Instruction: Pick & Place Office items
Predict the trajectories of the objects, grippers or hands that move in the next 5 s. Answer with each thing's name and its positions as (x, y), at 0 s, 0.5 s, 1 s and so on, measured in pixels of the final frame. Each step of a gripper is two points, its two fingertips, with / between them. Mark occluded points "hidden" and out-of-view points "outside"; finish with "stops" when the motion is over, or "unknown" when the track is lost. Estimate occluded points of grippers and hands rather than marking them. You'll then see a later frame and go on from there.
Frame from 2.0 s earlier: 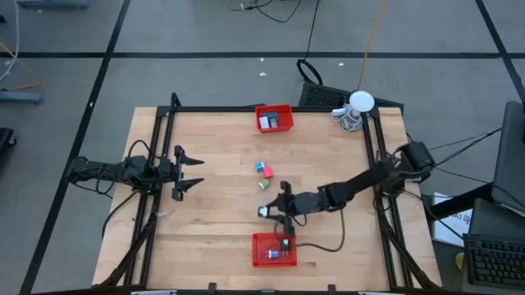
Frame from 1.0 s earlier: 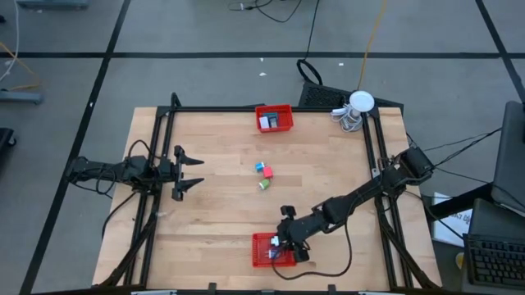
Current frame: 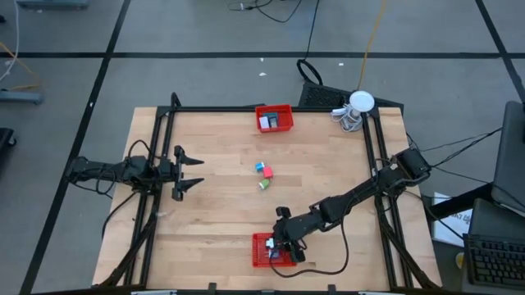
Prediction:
robot's left gripper: (204, 163)/(204, 179) (204, 163)/(204, 179) (204, 163)/(204, 179) (204, 163)/(204, 179) (204, 163)/(204, 179) (204, 162)/(203, 178) (203, 160)/(202, 172) (210, 161)/(210, 172) (214, 163)/(215, 174) (215, 160)/(217, 170) (228, 165)/(232, 175)
robot's right gripper: (273, 248)/(271, 238) (275, 247)/(272, 237) (275, 243)/(272, 233) (284, 239)/(281, 228) (288, 227)/(286, 217) (309, 198)/(307, 190) (322, 193)/(320, 185) (326, 193)/(324, 184) (331, 189)/(329, 181) (333, 185)/(331, 177) (332, 179)/(332, 170)

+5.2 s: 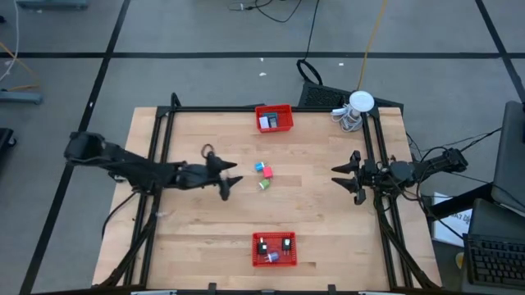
robot's left gripper: (238, 165)/(244, 176) (257, 163)/(262, 175) (257, 158)/(263, 170) stops

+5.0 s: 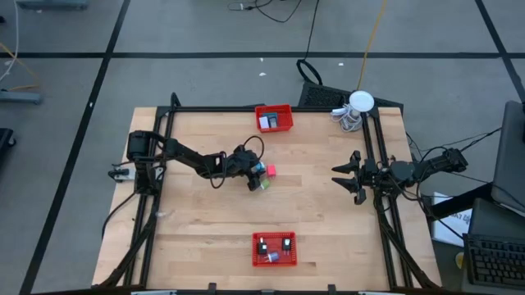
blue plug adapter: (260, 166) (260, 166) (260, 166) (260, 166) (260, 166) (260, 166) (260, 166) (260, 166) (261, 168) (265, 171) (266, 194)
robot's left gripper: (260, 160)/(265, 171) (260, 161)/(265, 173) (260, 161)/(265, 173) (259, 159)/(265, 171) (259, 160)/(264, 172) (259, 160)/(264, 171) (258, 161)/(264, 172) (259, 163)/(263, 171) (261, 165)/(263, 171) (266, 169)/(268, 176) (269, 191)/(269, 198)

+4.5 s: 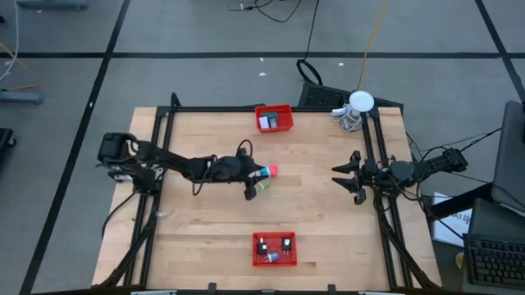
blue plug adapter: (265, 171) (266, 194) (265, 217) (272, 237) (273, 243) stops
robot's left gripper: (266, 169)/(268, 176) (269, 191)/(269, 198) (266, 218)/(265, 226) (276, 234)/(274, 242) (277, 243)/(275, 251) (276, 243)/(275, 251) (276, 240)/(274, 254) (278, 242)/(276, 255) (281, 221)/(280, 235) (279, 171)/(283, 184) (275, 165)/(282, 174)

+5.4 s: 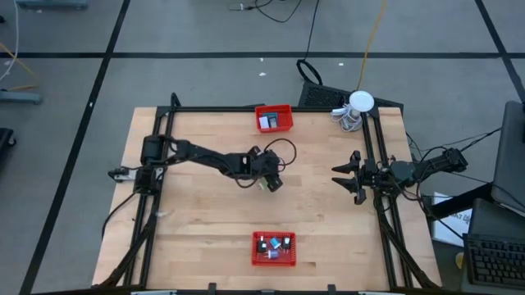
robot's left gripper: (272, 161)/(279, 170) (257, 158)/(265, 165) (251, 159)/(257, 168) (239, 157)/(237, 169) (248, 167)/(243, 178) (250, 172)/(247, 183) (247, 171)/(243, 181) stops

